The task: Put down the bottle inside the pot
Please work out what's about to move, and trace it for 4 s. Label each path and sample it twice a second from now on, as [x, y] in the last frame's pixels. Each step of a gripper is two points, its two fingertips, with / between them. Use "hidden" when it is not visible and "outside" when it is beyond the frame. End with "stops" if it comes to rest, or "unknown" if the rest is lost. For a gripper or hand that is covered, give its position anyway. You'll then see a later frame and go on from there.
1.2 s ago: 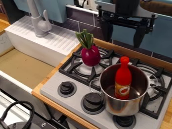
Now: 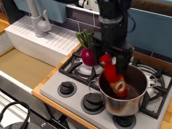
red sauce bottle: [115, 78] [113, 82] [114, 83] [146, 80] [157, 73] [146, 63] [138, 60] [131, 65] [130, 66]
steel pot: [123, 89] [123, 89] [127, 91] [142, 85] [154, 74] [143, 64] [136, 62] [130, 66] [129, 67]
black robot gripper: [98, 64]/[120, 74] [103, 74]/[124, 84] [109, 78]/[127, 86] [118, 79]/[126, 82] [130, 68]/[137, 71] [121, 60]/[127, 63] [113, 58]/[119, 60] [107, 58]/[117, 60] [102, 48]/[126, 50]

